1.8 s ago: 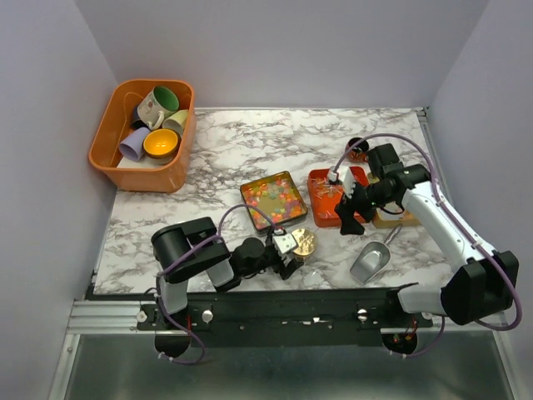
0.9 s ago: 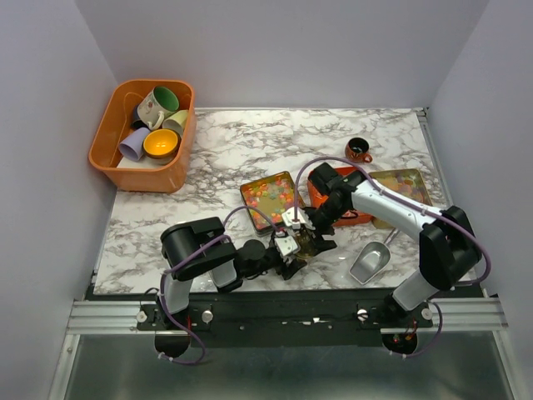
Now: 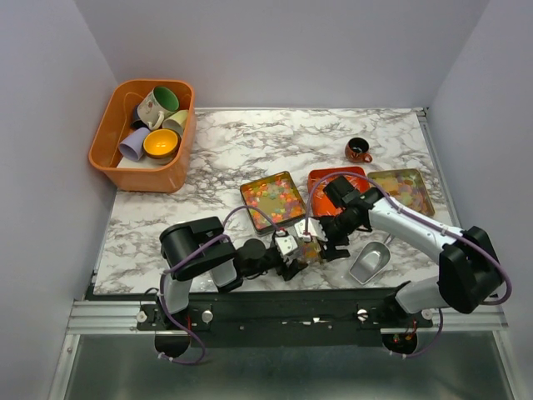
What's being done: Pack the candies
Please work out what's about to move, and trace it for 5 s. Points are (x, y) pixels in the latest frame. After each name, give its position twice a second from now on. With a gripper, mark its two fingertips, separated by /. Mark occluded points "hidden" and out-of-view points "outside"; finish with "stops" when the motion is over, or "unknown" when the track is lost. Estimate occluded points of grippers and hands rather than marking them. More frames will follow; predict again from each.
round gold lid: (319, 248) (317, 252) (319, 247) (325, 244) (340, 250) (342, 251) (343, 251) (344, 249) (319, 231) (309, 242) (307, 245)
robot's right gripper: (326, 260)/(317, 238) (322, 261)/(318, 241) (323, 239)/(322, 232) (312, 228)/(312, 222) (321, 225)/(322, 210) (339, 264)/(334, 239) (342, 264)/(337, 239) (343, 263)/(338, 240) (322, 237)/(321, 212) (312, 255)/(305, 231) (307, 257)/(300, 233)

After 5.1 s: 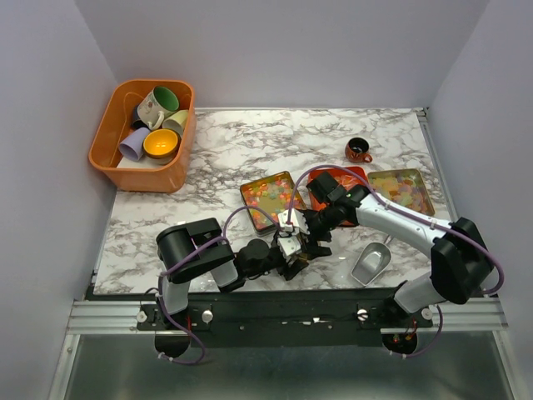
robot's right gripper: (307, 258)/(300, 233) (308, 258)/(302, 232) (315, 246)/(314, 220) (310, 247)/(305, 225) (308, 258)/(301, 237) (305, 255)/(297, 235) (303, 254)/(296, 234) (318, 249)/(310, 223) (321, 254)/(309, 230) (334, 264)/(323, 240) (323, 247)/(315, 223)

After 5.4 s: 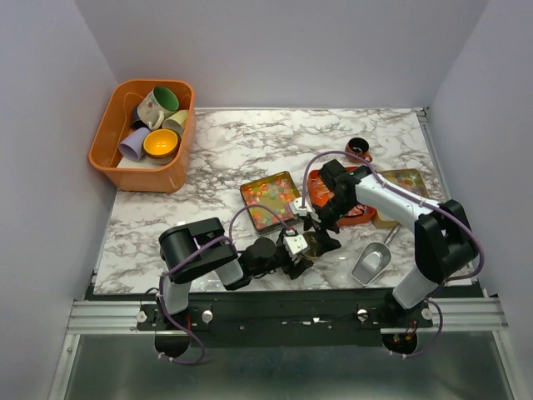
round gold lid: (312, 244) (314, 245) (314, 244) (314, 243) (314, 242) (314, 243) (314, 243) (313, 242) (313, 240) (312, 236) (312, 232)
clear jar of candies: (311, 248) (313, 248) (313, 248) (313, 247) (313, 247) (313, 247) (313, 246) (312, 246) (312, 244) (311, 240) (311, 237)
robot's left gripper: (302, 243)/(312, 262) (304, 244)/(313, 263) (303, 241)/(313, 260) (303, 241)/(313, 260) (303, 241)/(313, 260) (303, 242)/(313, 261) (303, 242)/(313, 261) (303, 242)/(313, 261) (302, 240)/(312, 258) (300, 239)/(313, 260) (288, 246)/(300, 269)
robot's right gripper: (316, 254)/(305, 231) (324, 259)/(314, 234) (342, 272)/(336, 247) (324, 250)/(314, 225) (322, 255)/(308, 231) (318, 256)/(309, 232) (315, 256)/(313, 232) (314, 254)/(315, 231) (313, 250)/(318, 228) (312, 247)/(318, 225) (315, 246)/(322, 222)

